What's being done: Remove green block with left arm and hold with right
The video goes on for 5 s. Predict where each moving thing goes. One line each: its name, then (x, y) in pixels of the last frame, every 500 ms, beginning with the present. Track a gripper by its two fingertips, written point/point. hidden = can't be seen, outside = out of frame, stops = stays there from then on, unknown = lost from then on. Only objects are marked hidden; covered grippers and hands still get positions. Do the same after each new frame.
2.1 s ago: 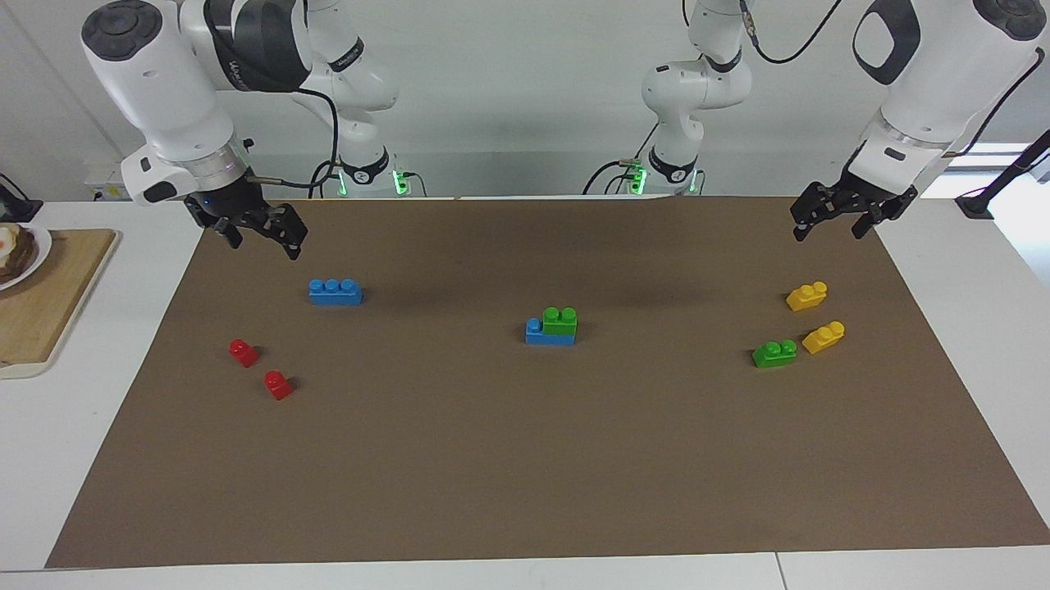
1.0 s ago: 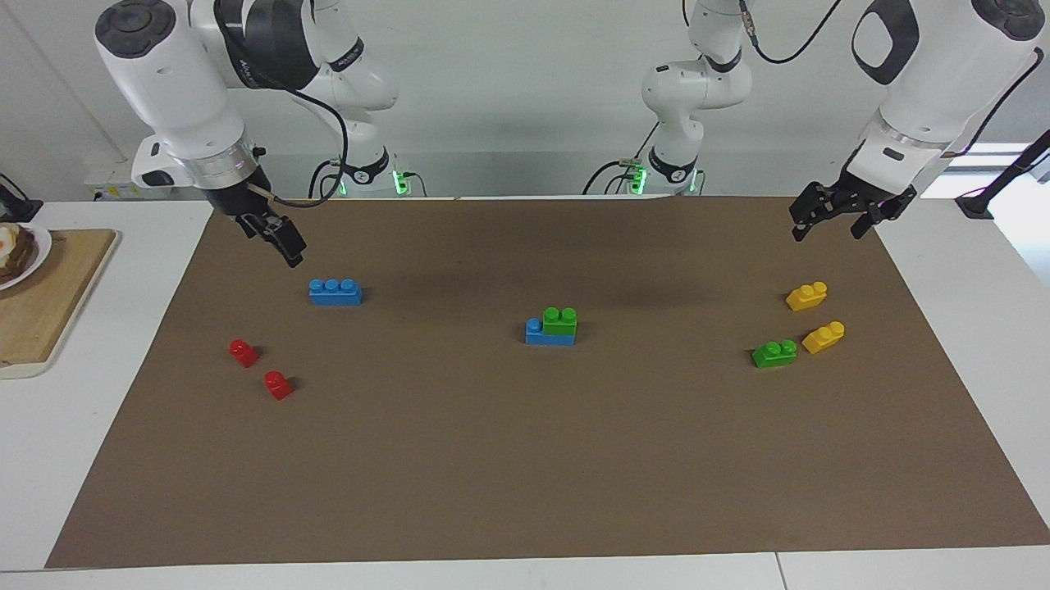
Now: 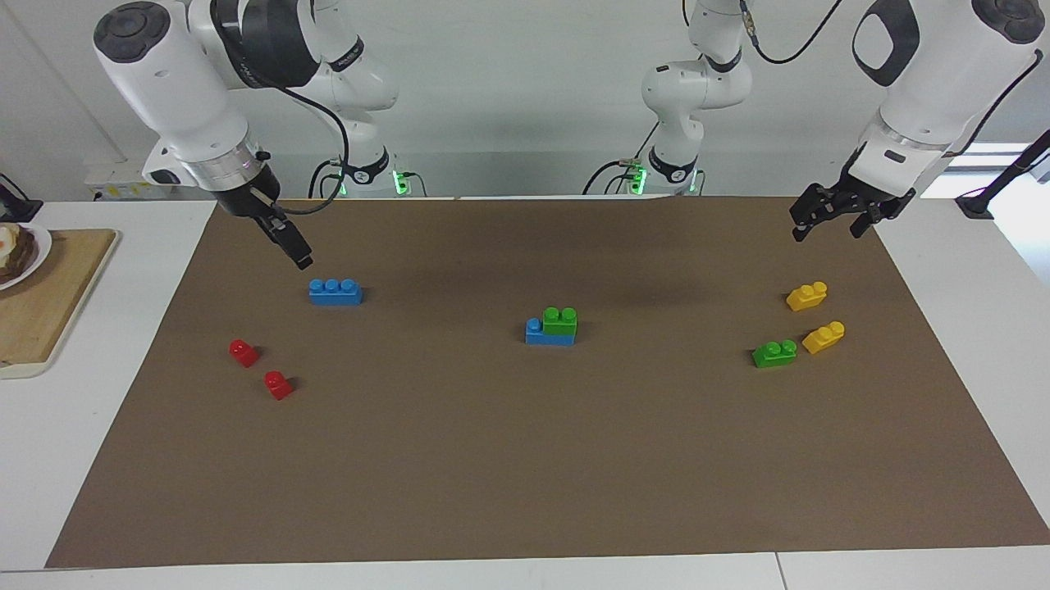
robot's left gripper: (799, 239)/(851, 233) (736, 245)/(778, 226) (684, 262)/(703, 228) (638, 299)/(636, 260) (597, 323)/(593, 282) (585, 336)/(577, 295) (578, 339)/(567, 299) stops
robot's right gripper: (276, 233)/(305, 265) (293, 230)/(312, 266) (365, 234)/(370, 276) (444, 262)/(444, 305) (476, 280)/(476, 322) (494, 288)/(493, 328) (510, 298)/(509, 336) (518, 307)/(517, 345) (527, 309)/(527, 345) (533, 313)/(533, 349) (536, 327)/(536, 345)

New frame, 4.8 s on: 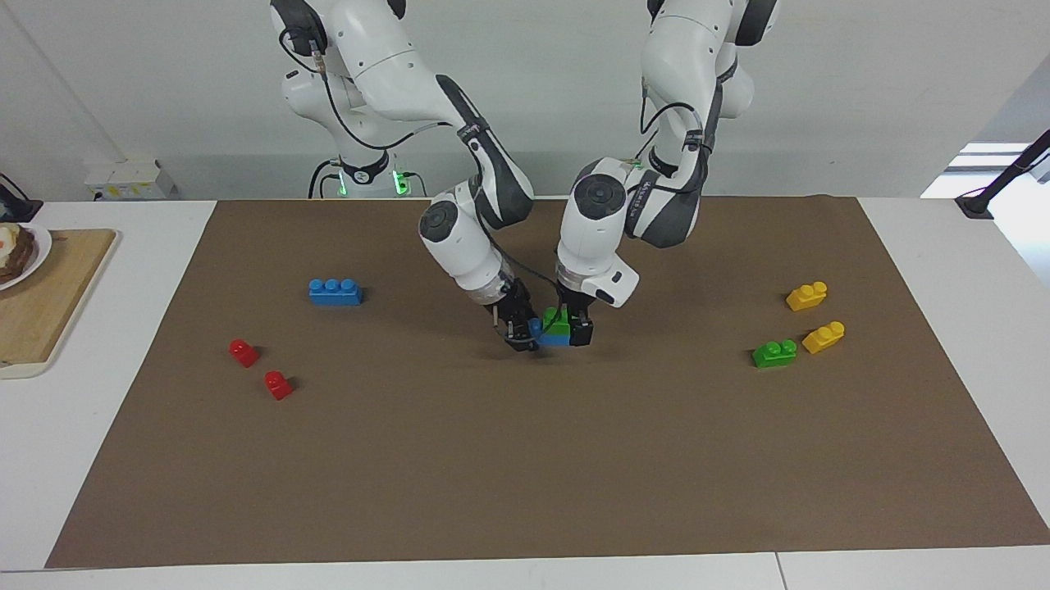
green block: (559, 321) (559, 321) (559, 321) (559, 320) (571, 314) (607, 289) (660, 252) (718, 228) (751, 239) (752, 260) (748, 274)
long blue block: (551, 333) (551, 333) (551, 333) (551, 333) (551, 333) (548, 335) (506, 342) (410, 349) (358, 345) stops
robot's left gripper: (575, 343)/(565, 305) (575, 344)/(564, 306) (567, 342)/(558, 305) (561, 335)/(557, 315) (564, 330)/(560, 315) (607, 300)/(605, 285) (661, 266)/(665, 251) (712, 236)/(723, 226) (748, 238)/(763, 236) (738, 267)/(753, 266) (736, 277)/(751, 276)
robot's right gripper: (534, 320)/(535, 350) (536, 331)/(536, 344) (536, 331)/(536, 344) (536, 331)/(536, 344) (537, 331)/(537, 344) (537, 331)/(537, 344) (491, 341)/(492, 355) (380, 353)/(378, 368) (350, 340)/(348, 355) stops

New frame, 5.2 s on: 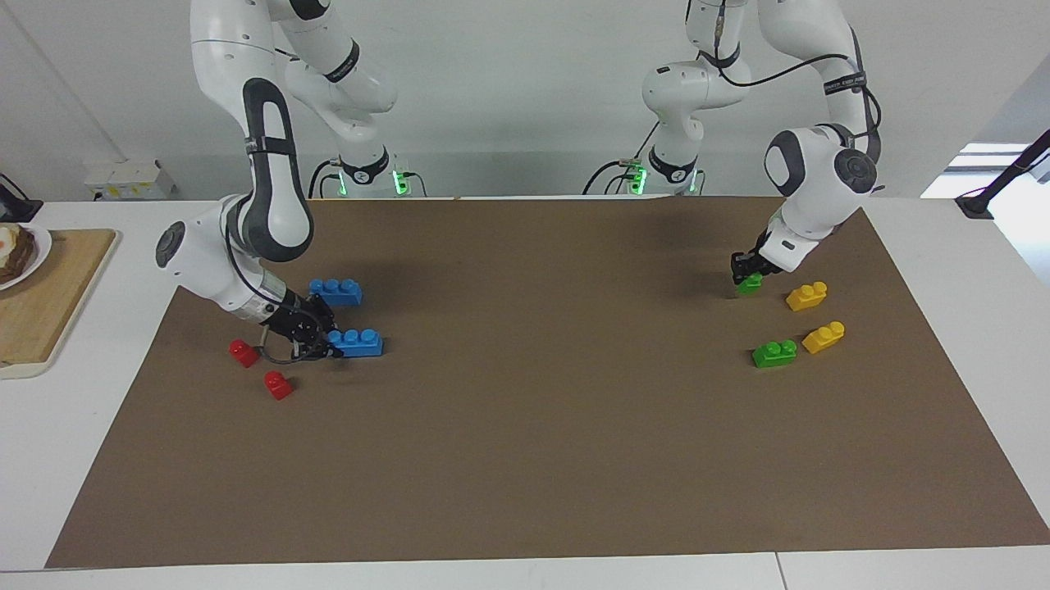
robot's left gripper: (737, 282)/(751, 280) (730, 287)/(744, 286) (723, 288)/(744, 285) (734, 279)/(772, 273) (758, 257)/(799, 252) (764, 243)/(806, 237) (771, 244)/(817, 239) (773, 240)/(822, 235) (781, 244)/(829, 239) (783, 236)/(832, 232) (777, 233)/(828, 230)
robot's right gripper: (344, 341)/(341, 355) (343, 341)/(341, 355) (345, 339)/(344, 357) (332, 323)/(330, 358) (289, 319)/(288, 355) (242, 300)/(269, 326) (214, 268)/(267, 272) (213, 253)/(270, 252) (212, 249)/(270, 249) (217, 249)/(275, 248) (208, 246)/(266, 246)

